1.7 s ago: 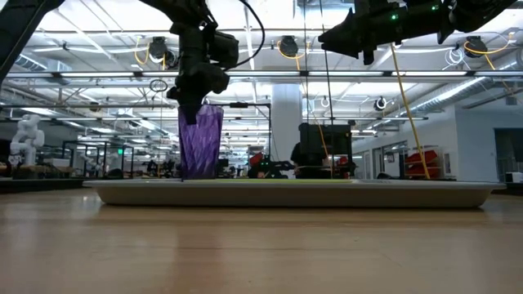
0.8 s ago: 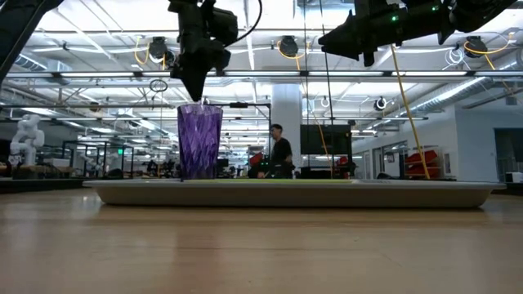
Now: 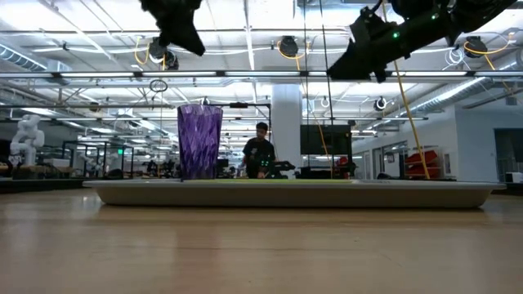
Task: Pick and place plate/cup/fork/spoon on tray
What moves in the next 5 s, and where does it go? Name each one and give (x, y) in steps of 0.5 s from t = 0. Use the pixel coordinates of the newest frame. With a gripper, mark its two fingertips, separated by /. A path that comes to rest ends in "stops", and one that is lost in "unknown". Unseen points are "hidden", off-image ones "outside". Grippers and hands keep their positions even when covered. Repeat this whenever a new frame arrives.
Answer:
purple plastic cup: (200, 142) (195, 149) (191, 156) (190, 160) (195, 161) (193, 161) (196, 161) (198, 161) (200, 161) (209, 161) (221, 163)
green plate: (270, 181) (270, 181) (270, 181) (270, 181) (270, 181) (270, 181) (270, 181) (270, 181) (271, 181) (278, 181) (287, 181)
robot's left gripper: (203, 55)/(204, 53) (186, 109)/(188, 107) (181, 120)/(183, 119) (176, 103)/(179, 102) (172, 126)/(175, 125) (177, 127)/(178, 124) (162, 148)/(164, 145) (172, 146)/(173, 143) (178, 138)/(178, 134) (177, 140)/(178, 135) (183, 160)/(184, 156)
robot's right gripper: (326, 73)/(331, 78) (347, 101)/(353, 102) (344, 113)/(351, 114) (342, 110)/(349, 111) (331, 99)/(337, 102) stops

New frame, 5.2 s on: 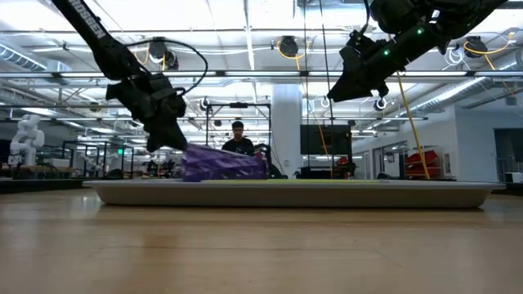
purple plastic cup: (223, 164) (221, 163) (221, 163) (221, 163) (225, 164) (230, 165) (231, 165) (232, 165) (235, 164) (224, 155) (197, 132)
beige tray: (293, 194) (293, 194) (293, 194) (293, 194) (293, 194) (293, 194) (293, 194) (293, 194) (293, 194) (284, 192) (275, 191)
robot's left gripper: (185, 150)/(186, 147) (162, 140)/(161, 139) (169, 151)/(166, 153) (184, 151)/(176, 165) (197, 139)/(192, 153) (197, 142)/(196, 145) (192, 148)/(189, 153) (209, 142)/(201, 159) (218, 147)/(215, 158) (200, 145)/(200, 146) (180, 113)/(180, 114)

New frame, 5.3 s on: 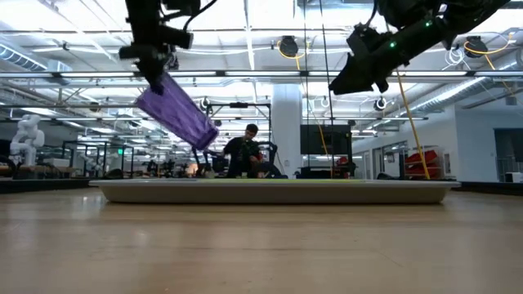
purple plastic cup: (177, 112) (181, 117) (190, 133) (198, 131) (202, 131) (193, 136) (185, 141) (177, 139) (169, 136) (160, 136) (140, 119)
robot's left gripper: (161, 96)/(161, 96) (170, 98)/(170, 98) (172, 116)/(172, 116) (177, 113)/(177, 112) (180, 110)/(180, 110) (173, 115)/(173, 115) (159, 123)/(159, 123) (152, 123)/(152, 123) (144, 114)/(144, 113) (133, 116)/(133, 116) (129, 89)/(129, 89)
robot's right gripper: (329, 89)/(334, 93) (328, 84)/(332, 89) (327, 82)/(331, 87) (327, 82)/(330, 87) (290, 74)/(289, 77) (241, 45)/(241, 47) (269, 67)/(269, 66) (276, 66)/(276, 65) (279, 72)/(279, 71) stops

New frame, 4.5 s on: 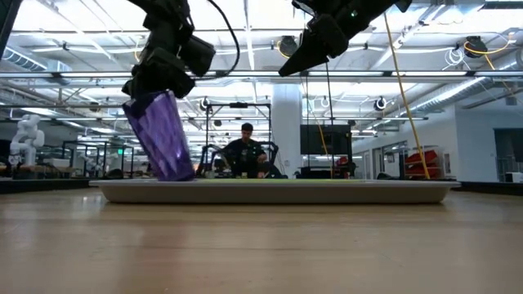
purple plastic cup: (160, 136) (140, 119) (120, 101) (62, 115) (48, 127) (51, 134) (28, 132) (22, 131) (75, 105) (136, 101) (172, 128)
robot's left gripper: (133, 116)/(133, 116) (129, 89)/(129, 89) (91, 82)/(91, 82) (29, 88)/(29, 88) (14, 92)/(15, 91) (12, 96)/(18, 87) (26, 108)/(24, 102) (27, 109)/(26, 104) (45, 105)/(45, 105) (130, 68)/(130, 68) (173, 106)/(173, 106)

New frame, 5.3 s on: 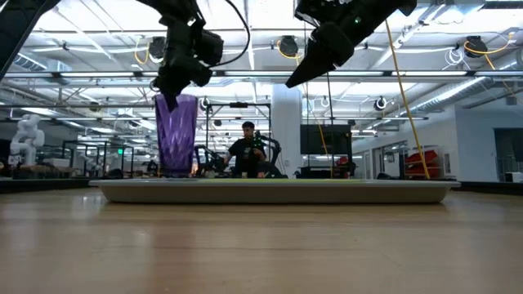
purple plastic cup: (177, 135) (180, 138) (183, 142) stops
robot's left gripper: (169, 112)/(169, 112) (173, 119)/(173, 119) (174, 133)/(175, 133) (179, 120)/(181, 118) (175, 109)/(176, 108) (171, 51)/(174, 50) (151, 66)/(153, 64) (168, 71)/(167, 68) (160, 92)/(156, 88) (144, 130)/(139, 127) (144, 132)/(139, 129)
robot's right gripper: (288, 86)/(288, 86) (284, 79)/(285, 79) (284, 79)/(285, 79) (284, 79)/(285, 79) (284, 79)/(285, 79) (293, 87)/(295, 84) (306, 78)/(311, 76) (342, 61)/(347, 62) (344, 80)/(351, 79) (315, 110)/(320, 109) (314, 153)/(316, 151)

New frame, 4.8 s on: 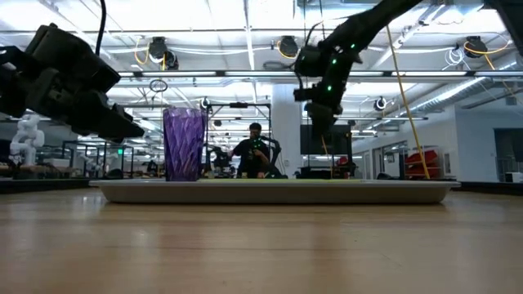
beige tray: (275, 191) (275, 191) (275, 191) (274, 191) (271, 192) (269, 193) (264, 193) (260, 194) stops
green plate: (279, 180) (279, 180) (279, 180) (278, 180) (275, 180) (273, 180) (268, 180) stops
robot's left gripper: (143, 133)/(138, 131) (142, 135)/(138, 132) (138, 142)/(134, 139) (138, 142)/(133, 140) (139, 141)/(134, 138) (138, 140)/(133, 137) (129, 138)/(122, 134) (125, 135)/(118, 131) (121, 135)/(114, 131) (116, 162)/(112, 158) (116, 151)/(115, 149)
robot's right gripper: (314, 140)/(317, 139) (316, 163)/(318, 159) (307, 168)/(309, 164) (310, 178)/(312, 174) (312, 183)/(315, 180) (316, 185)/(319, 181) (314, 186)/(316, 182) (317, 187)/(320, 183) (314, 165)/(317, 161) (314, 141)/(318, 137) (325, 162)/(329, 158)

